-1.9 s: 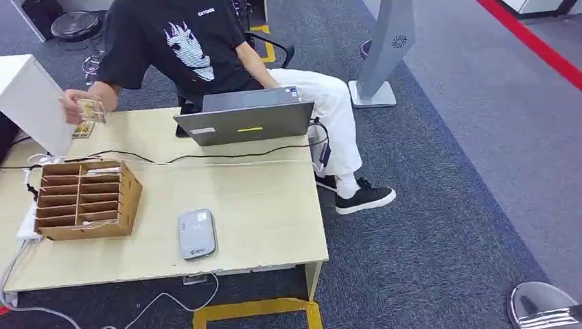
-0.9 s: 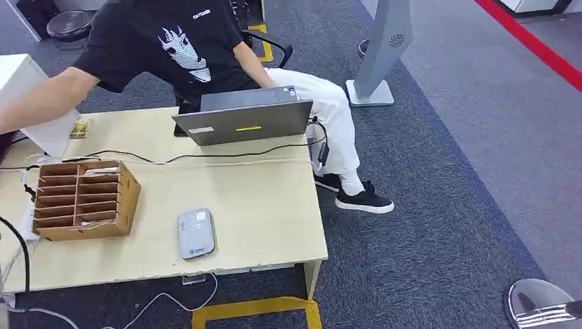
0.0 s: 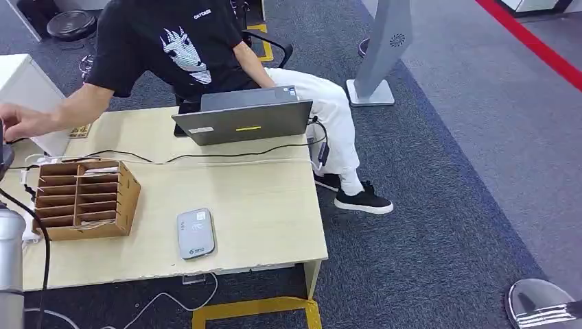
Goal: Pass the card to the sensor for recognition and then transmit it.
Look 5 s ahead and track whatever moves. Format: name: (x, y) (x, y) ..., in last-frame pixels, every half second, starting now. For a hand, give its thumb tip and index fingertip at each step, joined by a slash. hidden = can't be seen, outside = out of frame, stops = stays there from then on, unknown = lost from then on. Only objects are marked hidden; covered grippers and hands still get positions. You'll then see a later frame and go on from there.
gold printed card: hidden hidden hidden hidden (72, 169) (119, 200) (146, 209) (165, 214) (175, 219) (177, 218) (179, 222)
robot hand: (9, 149)/(0, 127) outside outside outside (75, 173)/(48, 167) (122, 203)/(99, 197) (148, 214)/(129, 205) (164, 218)/(149, 209) (174, 221)/(159, 213) (175, 221)/(161, 213) (178, 224)/(164, 216)
human hand on the left: (4, 134)/(0, 119) (1, 133)/(0, 121) (28, 140)/(23, 133) (66, 151)/(54, 149) (96, 159)/(76, 163) (97, 160)/(70, 167) stops

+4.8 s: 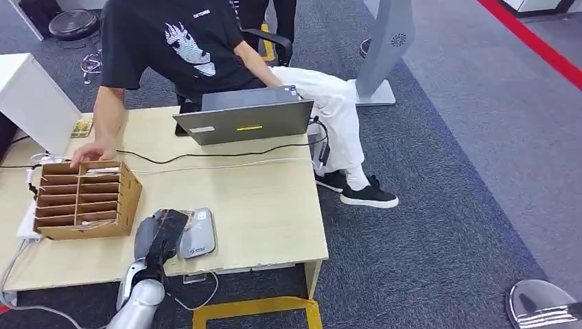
gold printed card: (177, 219) (182, 225) (143, 208) (34, 158) hidden hidden (170, 107) (173, 114) (178, 126) (181, 134) (181, 134)
robot hand: (176, 222)/(162, 214) (180, 227)/(167, 219) (143, 212)/(125, 204) (32, 166)/(21, 157) outside outside outside outside outside (7, 280)/(0, 281) (18, 276)/(0, 267)
human hand on the left: (99, 160)/(72, 166) (100, 160)/(73, 166) (98, 160)/(70, 161) (39, 147)/(19, 146) outside outside (164, 107)/(166, 115) (169, 114)/(171, 121) (178, 126)/(180, 133) (183, 134)/(185, 140) (183, 134)/(185, 140)

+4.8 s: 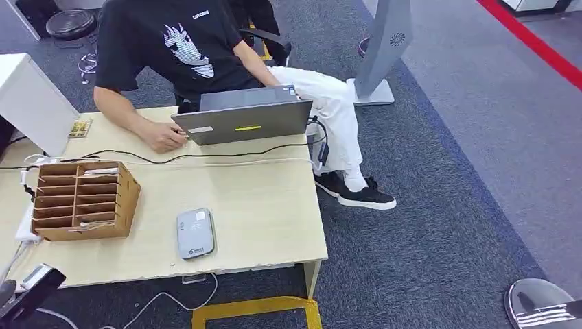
pale gold card: (94, 225) (94, 225) (94, 225) (94, 225) (94, 225) (94, 225) (91, 229) (86, 232) (59, 227) hidden hidden
robot hand: (11, 283)/(0, 277) (33, 265)/(2, 248) (61, 256)/(30, 220) (85, 249)/(54, 200) (94, 248)/(64, 202) (97, 250)/(69, 204) (93, 245)/(73, 217) (87, 241)/(74, 226) (59, 235)/(43, 218) outside outside
human hand on the left: (183, 134)/(185, 140) (183, 134)/(185, 140) (183, 133)/(185, 140) (183, 133)/(185, 140) (183, 133)/(185, 140) (183, 133)/(185, 140) (183, 133)/(185, 140) (184, 133)/(185, 140) (182, 132)/(182, 141) (156, 126)/(152, 141) outside

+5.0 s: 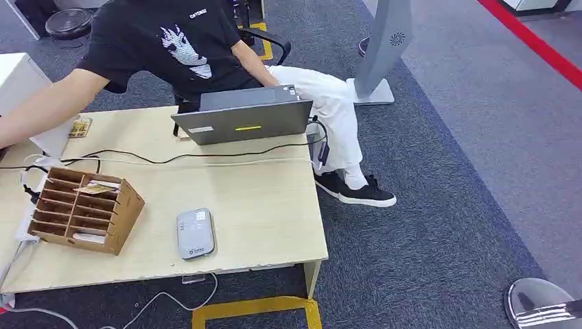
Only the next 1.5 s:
pale gold card: hidden (19, 146) (42, 140) (44, 141)
robot hand: outside (5, 158)/(0, 143) (30, 146)/(31, 133) (34, 146)/(36, 133)
human hand on the left: outside (5, 141)/(5, 154) (45, 137)/(43, 148) (52, 136)/(51, 148)

